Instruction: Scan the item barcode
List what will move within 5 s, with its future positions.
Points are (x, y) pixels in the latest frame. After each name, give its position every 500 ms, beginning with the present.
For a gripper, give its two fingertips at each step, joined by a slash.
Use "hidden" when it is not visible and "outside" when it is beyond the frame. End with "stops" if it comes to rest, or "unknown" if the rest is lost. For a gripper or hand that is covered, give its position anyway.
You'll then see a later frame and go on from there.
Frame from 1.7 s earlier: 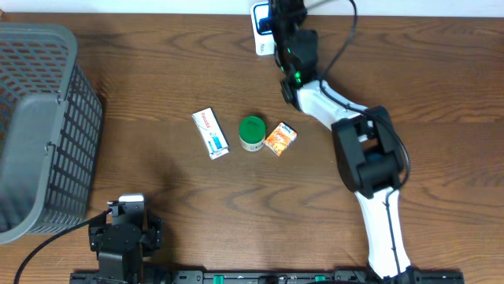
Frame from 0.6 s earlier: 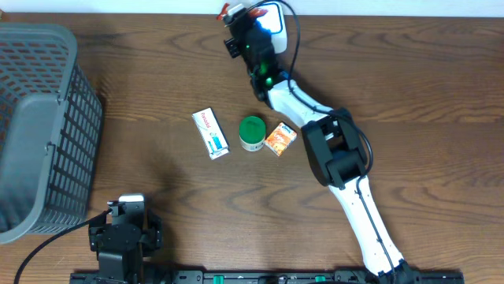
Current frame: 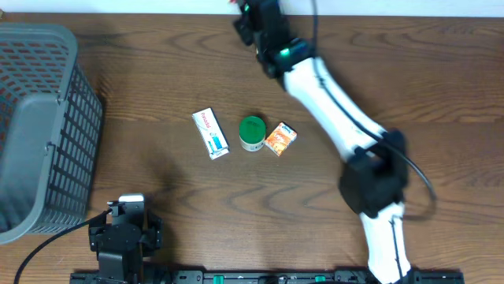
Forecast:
red snack packet: (247, 2) (406, 91) (476, 144) (485, 173) (492, 196) stops
small orange box: (280, 139) (280, 139) (280, 139) (280, 139) (280, 139) (280, 139) (280, 139) (280, 139) (281, 140) (282, 142) (286, 148)
robot's right gripper: outside (422, 55)/(422, 55) outside (490, 142)/outside (406, 94)/(439, 114) (299, 104)/(334, 97) (279, 138)/(305, 117) (273, 144)/(296, 121) (262, 150)/(283, 125) (268, 149)/(283, 132) (273, 156)/(291, 143)

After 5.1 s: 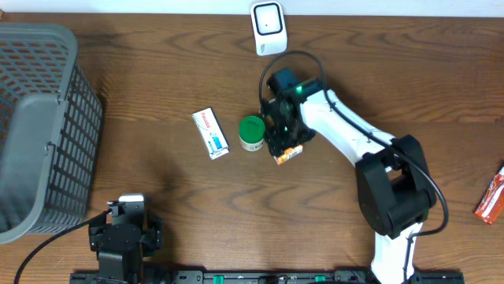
small orange box: (287, 149) (284, 144) (278, 144) (277, 82) (275, 20) (272, 12) (270, 11) hidden (383, 72) (448, 133) (465, 168)
robot's right gripper: (272, 152)/(292, 141) (269, 141)/(290, 140) (263, 140)/(283, 141) (270, 53)/(286, 53) (263, 8)/(284, 7) (261, 7)/(281, 5) (259, 6)/(278, 4) (267, 18)/(285, 16) (359, 51)/(383, 52) (460, 130)/(479, 138) (452, 159)/(486, 183)

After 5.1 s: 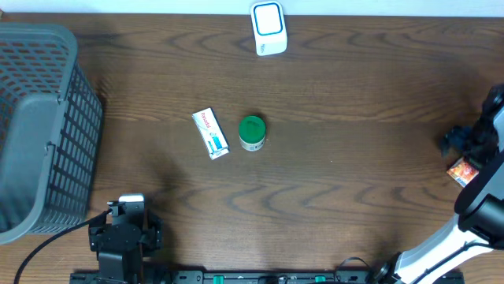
white jar with green lid: (252, 133) (252, 133) (252, 133) (252, 133) (252, 133) (252, 134) (252, 134) (257, 136) (269, 139) (272, 125) (261, 89)
robot's right gripper: (449, 151)/(482, 177) (358, 90)/(395, 105) (248, 105)/(286, 105) (231, 115)/(267, 109) (229, 131)/(263, 123) (233, 135)/(265, 127) (238, 136)/(262, 130) (247, 142)/(267, 137) (254, 138)/(275, 138) (262, 135)/(284, 138) (249, 82)/(269, 82)

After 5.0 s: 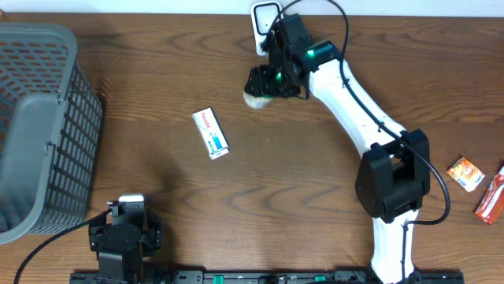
white jar with green lid: (261, 92) (270, 37) (273, 19) (275, 6) (276, 4) (271, 6) (257, 11) (250, 14) (378, 84) (407, 98) (448, 125)
robot's right gripper: (248, 87)/(268, 87) (257, 34)/(279, 32) (261, 17)/(282, 14) outside outside (263, 2)/outside (246, 9)/(267, 3) (247, 16)/(271, 6) (328, 69)/(354, 66) (410, 89)/(434, 99) (453, 113)/(470, 132)

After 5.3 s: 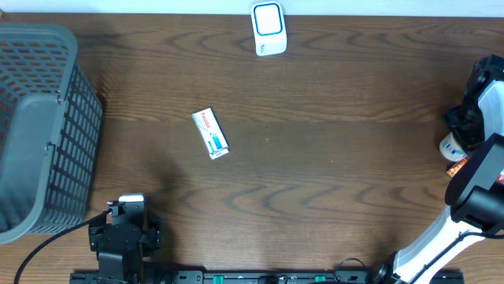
white Panadol box: (210, 133) (210, 133) (210, 133) (210, 133) (210, 133) (210, 133) (210, 133) (210, 133) (237, 140) (265, 146) (270, 147)
robot's right gripper: (460, 129)/(475, 151) (479, 132)/(502, 161) (467, 69)/(489, 109) (241, 92)/(276, 88) (206, 138)/(239, 125) (200, 134)/(232, 122) (190, 128)/(220, 115) (199, 130)/(219, 122) (227, 136)/(241, 131) (258, 146)/(291, 134) (252, 142)/(287, 130)

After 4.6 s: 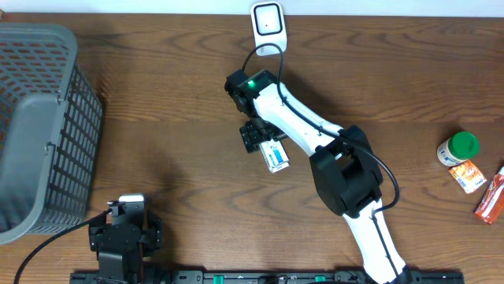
white Panadol box: (270, 147) (270, 147) (270, 147) (270, 147) (270, 147) (270, 147) (270, 147) (270, 148) (268, 151) (271, 156) (273, 161)
robot's right gripper: (259, 147)/(292, 135) (253, 137)/(291, 128) (266, 125)/(305, 131) (269, 135)/(300, 130) (264, 136)/(290, 130) (249, 137)/(281, 130) (258, 138)/(282, 132) (258, 150)/(277, 145) (261, 151)/(274, 147) (247, 146)/(274, 137) (260, 148)/(275, 143)

